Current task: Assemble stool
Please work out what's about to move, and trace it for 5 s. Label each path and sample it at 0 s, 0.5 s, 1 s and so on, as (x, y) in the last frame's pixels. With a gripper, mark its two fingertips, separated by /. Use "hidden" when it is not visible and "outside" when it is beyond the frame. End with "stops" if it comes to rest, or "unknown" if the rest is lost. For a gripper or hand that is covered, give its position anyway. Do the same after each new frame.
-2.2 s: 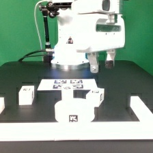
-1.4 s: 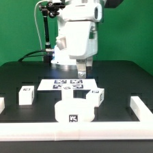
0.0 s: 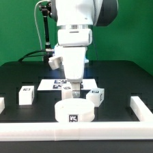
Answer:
white round stool seat: (75, 111) (75, 111) (74, 110) (74, 110) (73, 111) (79, 111) (95, 114) (113, 116) (119, 116) stops
white stool leg with tags: (95, 97) (95, 97) (95, 97) (95, 97) (95, 97) (96, 97) (100, 96) (103, 96) stops
gripper: (76, 96)/(77, 90) (78, 106)/(78, 98) (77, 110)/(78, 101) (77, 107)/(77, 104) (77, 105)/(77, 105) (79, 106)/(79, 105) (97, 107)/(97, 107) (114, 111)/(113, 110) (121, 111)/(120, 111) (121, 113)/(119, 109) (121, 103)/(120, 95)

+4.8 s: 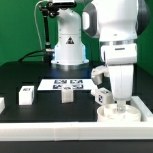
gripper: (122, 109)/(120, 102) (114, 95)/(115, 89) (103, 93)/(107, 87) (99, 95)/(113, 89) (97, 95)/(117, 90) (95, 96)/(118, 92) (98, 96)/(120, 92) (99, 97)/(120, 93) (100, 96)/(121, 93) (96, 95)/(117, 91) (95, 97)/(116, 92)

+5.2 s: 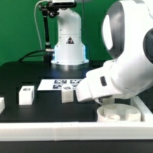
white stool leg with tags: (104, 96) (104, 96) hidden hidden (107, 80) (108, 79) (108, 72) (109, 75) (112, 78) (113, 80) (113, 83)
gripper: (96, 98)/(117, 94) (98, 103)/(118, 98) (104, 101)/(114, 99) (104, 95)/(114, 93) (103, 83)/(114, 81) (102, 84)/(114, 81) (102, 78)/(115, 75) (104, 76)/(118, 73) (100, 79)/(115, 77) (105, 79)/(120, 76) (103, 81)/(118, 78)

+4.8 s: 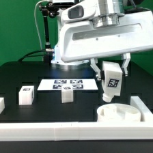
white round stool seat: (119, 116) (119, 116) (119, 116) (119, 116) (119, 116) (119, 116) (119, 116) (118, 116) (116, 116) (115, 116) (114, 116)
white stool leg with tags: (112, 81) (116, 86) (116, 89) (114, 95) (113, 93) (115, 93) (118, 94) (116, 95) (113, 97) (111, 99) (110, 99)
gripper: (104, 79)/(119, 77) (107, 85)/(123, 82) (108, 86)/(124, 83) (106, 93)/(122, 90) (106, 91)/(122, 89) (105, 91)/(121, 89) (110, 92)/(126, 90) (108, 94)/(124, 92) (106, 97)/(121, 94) (103, 98)/(118, 96) (103, 98)/(118, 96)

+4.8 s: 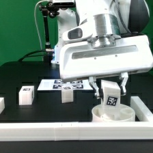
white round stool seat: (114, 116) (115, 116) (114, 115) (115, 115) (115, 115) (111, 115) (111, 114) (111, 114) (110, 114) (109, 114) (107, 114)
white stool leg with tags: (110, 99) (110, 98) (109, 98) (110, 98) (110, 98) (107, 98) (106, 98) (105, 97) (105, 97) (105, 97) (103, 97)
gripper: (103, 98)/(118, 96) (104, 97)/(119, 95) (101, 97)/(116, 95) (102, 97)/(117, 94) (102, 97)/(117, 94) (99, 97)/(115, 95) (98, 96)/(113, 94) (98, 97)/(113, 94) (98, 96)/(113, 93) (96, 96)/(111, 94) (94, 96)/(109, 94)

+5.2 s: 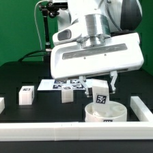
white round stool seat: (106, 114) (105, 113) (105, 113) (104, 113) (106, 114) (108, 113) (115, 111) (118, 112) stops
white stool leg with tags: (100, 97) (100, 98) (99, 98) (98, 98) (100, 99) (102, 98) (108, 97) (111, 97) (109, 98) stops
gripper: (93, 96)/(108, 94) (92, 96)/(107, 94) (91, 96)/(105, 94) (90, 97)/(105, 95) (92, 98)/(108, 95) (96, 97)/(111, 94) (100, 96)/(115, 93) (104, 96)/(119, 94) (99, 98)/(125, 94) (95, 95)/(125, 89) (93, 84)/(124, 79)

